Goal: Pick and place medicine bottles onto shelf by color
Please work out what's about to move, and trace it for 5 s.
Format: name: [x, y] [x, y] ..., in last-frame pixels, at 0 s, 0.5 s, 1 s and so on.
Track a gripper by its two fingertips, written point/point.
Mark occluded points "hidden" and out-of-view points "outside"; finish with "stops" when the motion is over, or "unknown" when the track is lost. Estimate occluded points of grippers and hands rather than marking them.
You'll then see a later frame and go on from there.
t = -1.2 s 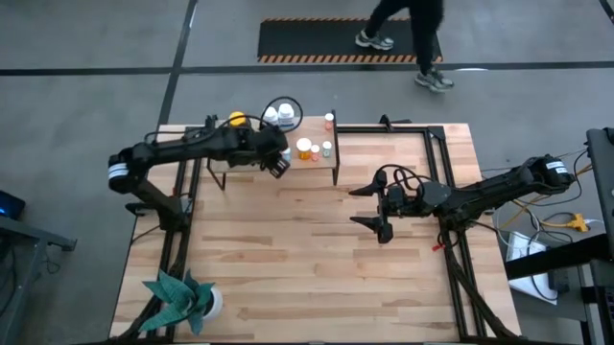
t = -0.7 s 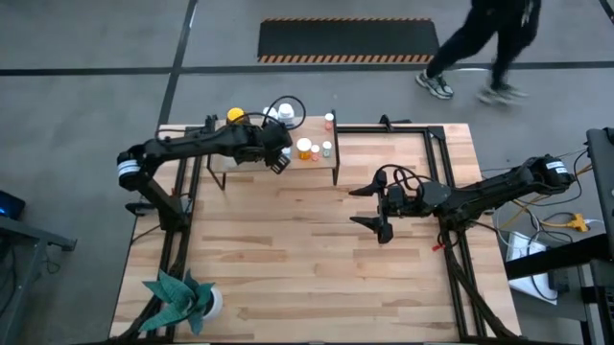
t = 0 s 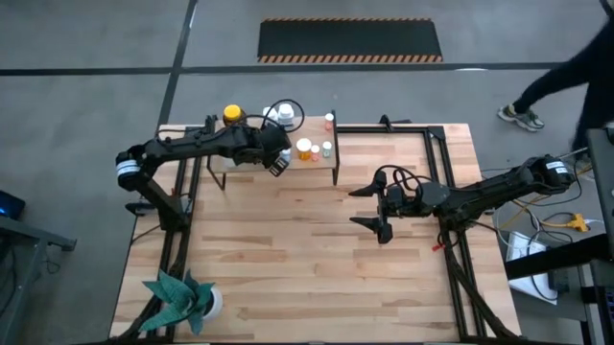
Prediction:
small pink bottle with white cap: hidden hidden [305, 183] [306, 186] [308, 190] [308, 165] [305, 129] [304, 122] [305, 125] stops
robot's left gripper: [264, 148]/[271, 154] [265, 150]/[268, 153] [294, 173]/[297, 179] [303, 187]/[305, 193] [304, 189]/[306, 194] [294, 178]/[299, 191] [271, 164]/[278, 179] stops
robot's right gripper: [349, 217]/[348, 195] [349, 217]/[348, 195] [335, 207]/[336, 182] [311, 203]/[312, 177] [309, 193]/[310, 181] [307, 178]/[308, 171] [298, 122]/[300, 117] [299, 118]/[300, 114] [301, 122]/[302, 117] [301, 124]/[303, 118] [301, 128]/[305, 118]

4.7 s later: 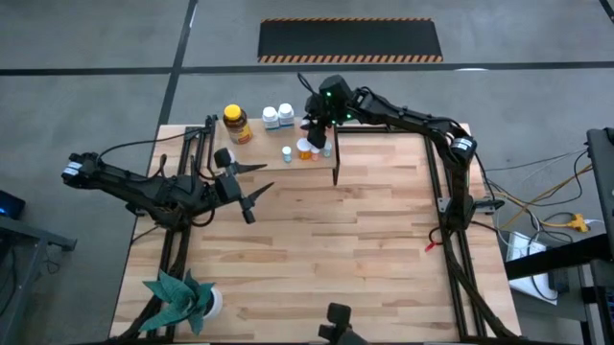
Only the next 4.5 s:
robot's left gripper: [267, 165]/[274, 180] [267, 168]/[273, 183] [246, 212]/[246, 227] [241, 194]/[243, 202] [237, 196]/[237, 196] [240, 198]/[240, 198] [244, 202]/[244, 202] [247, 205]/[247, 205] [249, 207]/[249, 207] [250, 209]/[250, 209]
robot's right gripper: [301, 125]/[303, 119] [304, 125]/[308, 113] [356, 208]/[354, 197] [373, 195]/[373, 189] [384, 187]/[384, 184] [386, 194]/[385, 191] [385, 199]/[386, 196] stops

